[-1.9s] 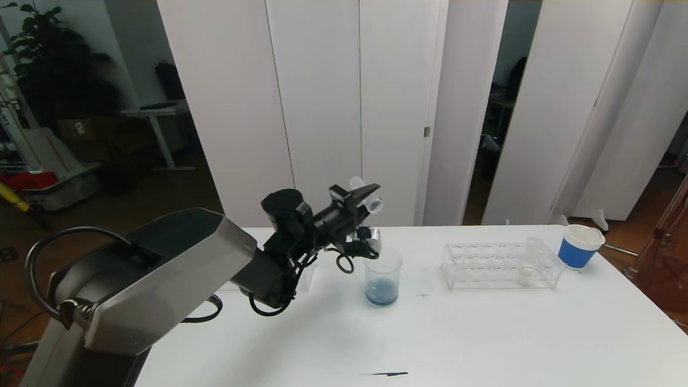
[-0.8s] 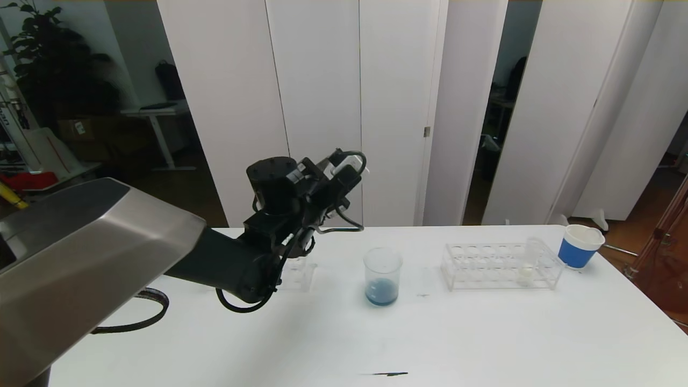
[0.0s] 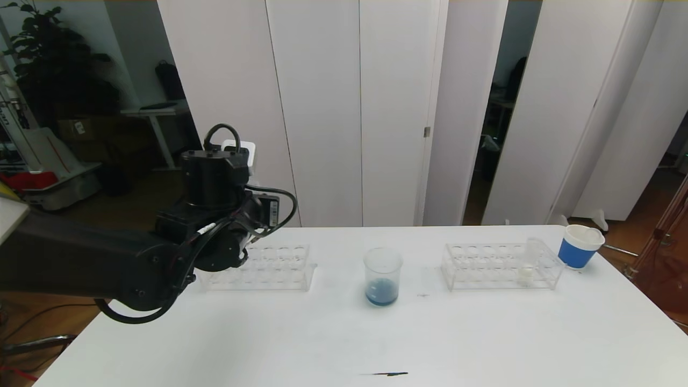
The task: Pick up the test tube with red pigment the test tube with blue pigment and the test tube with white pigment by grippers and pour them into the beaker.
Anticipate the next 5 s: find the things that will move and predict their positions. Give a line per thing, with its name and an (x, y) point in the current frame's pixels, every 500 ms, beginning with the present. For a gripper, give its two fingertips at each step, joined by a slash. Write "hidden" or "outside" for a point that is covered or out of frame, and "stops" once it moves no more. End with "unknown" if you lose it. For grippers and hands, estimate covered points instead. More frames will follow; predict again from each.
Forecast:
left gripper: (233, 195)/(252, 197) (158, 177)/(178, 178) (135, 186)/(154, 187) (148, 209)/(166, 210) (161, 226)/(177, 227) (164, 231)/(180, 232) (158, 231)/(187, 231) (150, 225)/(190, 225) (146, 219)/(187, 219) (122, 192)/(168, 192) (60, 180)/(115, 179)

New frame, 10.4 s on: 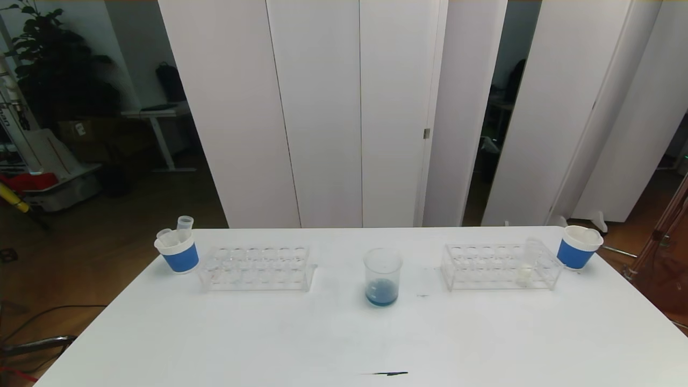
right gripper: outside (670, 148)/(685, 150) (602, 184)/(651, 188) (574, 236)/(618, 240) (550, 251)/(593, 253) (528, 248)/(569, 250) (511, 245)/(551, 246) (506, 245)/(543, 245) (511, 245)/(539, 245) (517, 245)/(535, 245) (521, 238)/(538, 239)

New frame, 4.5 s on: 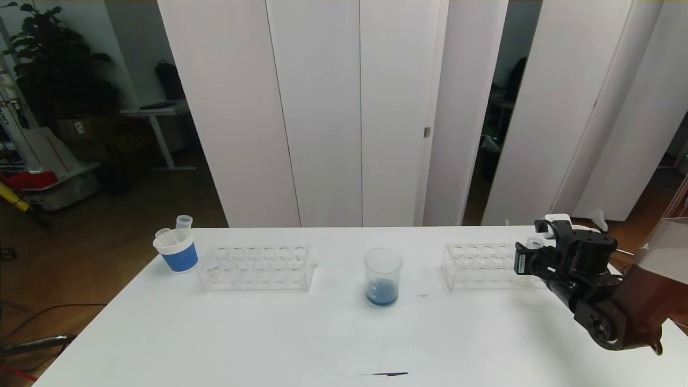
test tube with white pigment: (529, 262) (533, 255) (536, 248) (519, 199) (501, 149) (453, 159) (426, 178) (412, 197) (402, 197) (394, 200) (390, 202)
right gripper: (517, 245)/(534, 245) (521, 238)/(539, 238) (525, 230)/(543, 231) (504, 183)/(523, 183) (484, 135)/(504, 134) (434, 145)/(453, 143) (406, 168)/(423, 161) (392, 192)/(406, 180) (382, 202)/(389, 185) (378, 206)/(380, 188) (374, 207)/(375, 190)

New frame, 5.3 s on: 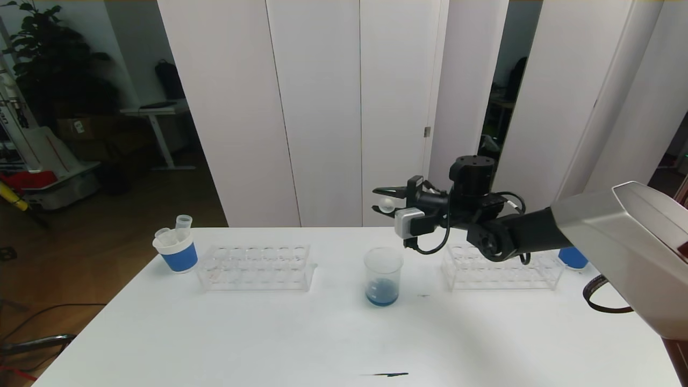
test tube with white pigment: (388, 202) (389, 202) (390, 201) (388, 200) (387, 195) (386, 191) (384, 187) (387, 175) (414, 124) (452, 116) (482, 146)
right gripper: (372, 207)/(373, 190) (373, 209)/(373, 192) (373, 211)/(372, 195) (372, 209)/(371, 194) (370, 205)/(369, 190) (369, 201)/(367, 187) (367, 197)/(365, 184) (369, 184)/(367, 171) (396, 129)/(396, 111) (432, 118)/(444, 104) (468, 140)/(487, 135)

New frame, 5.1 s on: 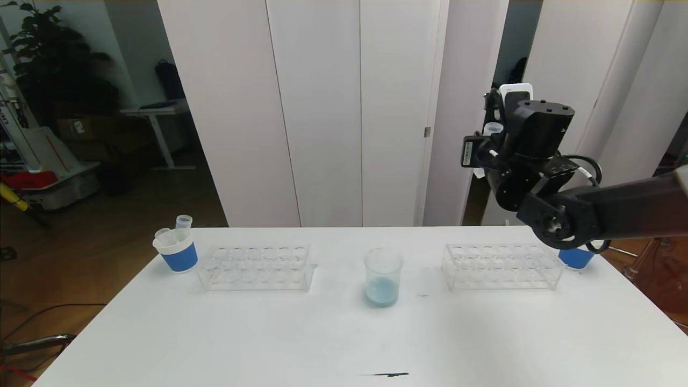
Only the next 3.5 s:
test tube with white pigment: (486, 151) (552, 155) (617, 160) (623, 180) (622, 199) (601, 213) (590, 226) (588, 229)
right gripper: (473, 143)/(492, 140) (537, 148)/(558, 147) (602, 153)/(623, 154) (608, 172)/(628, 174) (607, 191)/(626, 193) (590, 203)/(608, 205) (577, 215)/(598, 218) (570, 219)/(603, 219)

